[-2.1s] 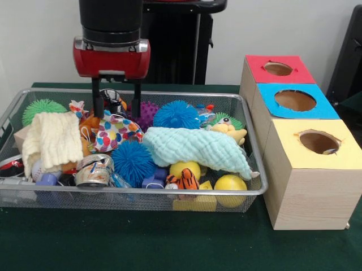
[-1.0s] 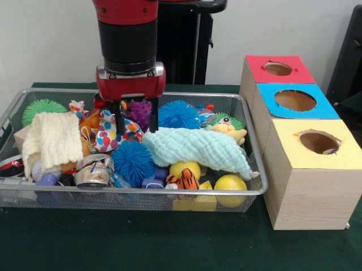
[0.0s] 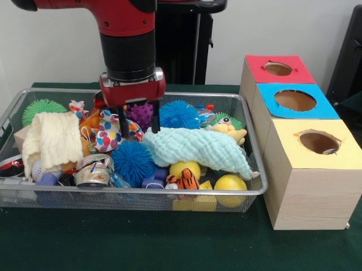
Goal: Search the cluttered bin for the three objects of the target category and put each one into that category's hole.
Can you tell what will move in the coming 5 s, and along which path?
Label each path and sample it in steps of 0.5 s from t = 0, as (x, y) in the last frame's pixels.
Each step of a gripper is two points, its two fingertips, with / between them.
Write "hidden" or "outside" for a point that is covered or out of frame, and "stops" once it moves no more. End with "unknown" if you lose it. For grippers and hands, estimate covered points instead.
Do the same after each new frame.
gripper: (149, 134)/(127, 138) (168, 126)/(147, 132) (168, 131)/(147, 138) (150, 141)/(129, 148) (133, 139)/(111, 147) (116, 119)/(94, 126) (122, 112)/(102, 118) (130, 120)/(111, 127) (140, 130)/(122, 138) (141, 132)/(124, 140) (125, 135)/(125, 135)

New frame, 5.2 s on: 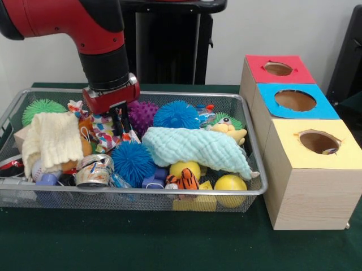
polka-dot wrapping paper: (110, 131) (105, 101) (114, 55) (168, 37) (218, 30) (256, 34) (273, 53) (273, 66) (290, 69) (312, 73) (315, 85)
gripper: (123, 134)/(123, 134) (119, 107)/(119, 107) (136, 63)/(136, 63) (195, 41)/(195, 41) (242, 34)/(242, 34) (282, 39)/(282, 39) (296, 57)/(296, 57) (295, 72)/(295, 72) (313, 76)/(313, 76) (339, 78)/(339, 78) (347, 91)/(347, 91)

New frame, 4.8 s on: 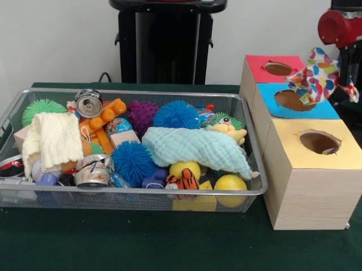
polka-dot wrapping paper: (319, 78) (309, 94) (298, 102) (295, 106) (298, 110) (308, 115) (317, 122) (317, 123) (309, 129) (306, 131) (305, 132)
gripper: (345, 83)/(345, 83) (341, 99)/(341, 99) (326, 111)/(326, 111) (320, 121)/(320, 121) (321, 126)/(321, 126) (333, 131)/(333, 131) (342, 140)/(342, 140) (343, 141)/(343, 141) (332, 145)/(332, 145) (317, 153)/(317, 153) (317, 153)/(317, 153)

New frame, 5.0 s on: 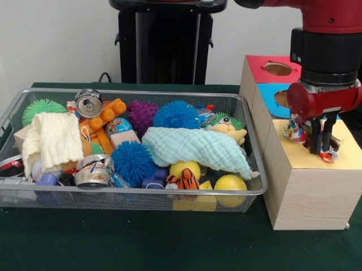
polka-dot wrapping paper: (305, 132) (305, 132) (305, 130) (301, 127) (300, 126) (302, 129) (302, 129) (303, 128) (301, 123) (306, 120) (306, 121)
gripper: (317, 153)/(317, 153) (317, 153)/(317, 153) (315, 152)/(315, 152) (308, 146)/(308, 146) (305, 146)/(305, 146) (310, 150)/(310, 150) (310, 150)/(310, 150) (310, 149)/(310, 149) (306, 144)/(306, 144) (309, 136)/(309, 136) (309, 135)/(309, 135)

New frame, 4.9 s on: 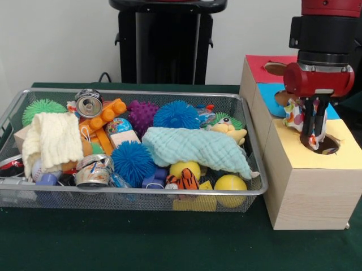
polka-dot wrapping paper: (306, 120) (307, 127) (307, 133) (309, 139) (309, 144) (309, 144) (309, 144) (309, 140) (308, 133) (304, 130) (303, 131)
gripper: (309, 135)/(309, 135) (307, 149)/(307, 149) (306, 162)/(306, 162) (309, 174)/(309, 174) (313, 182)/(313, 182) (317, 181)/(311, 182) (322, 181)/(310, 182) (321, 176)/(309, 177) (314, 157)/(304, 157) (304, 153)/(304, 153) (302, 155)/(302, 155)

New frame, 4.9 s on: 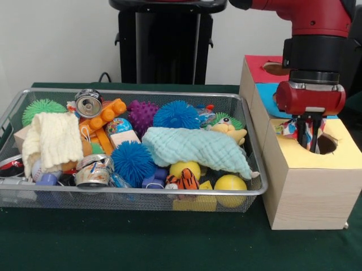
polka-dot wrapping paper: (303, 130) (305, 135) (306, 140) (306, 141) (308, 142) (309, 140) (309, 134) (309, 132) (309, 131) stops
gripper: (302, 153)/(302, 153) (301, 166)/(301, 166) (305, 175)/(305, 175) (308, 176)/(306, 177) (322, 177)/(305, 178) (322, 176)/(305, 176) (321, 162)/(304, 163) (322, 150)/(304, 150) (322, 149)/(304, 149) (321, 147)/(303, 147) (321, 145)/(303, 145)

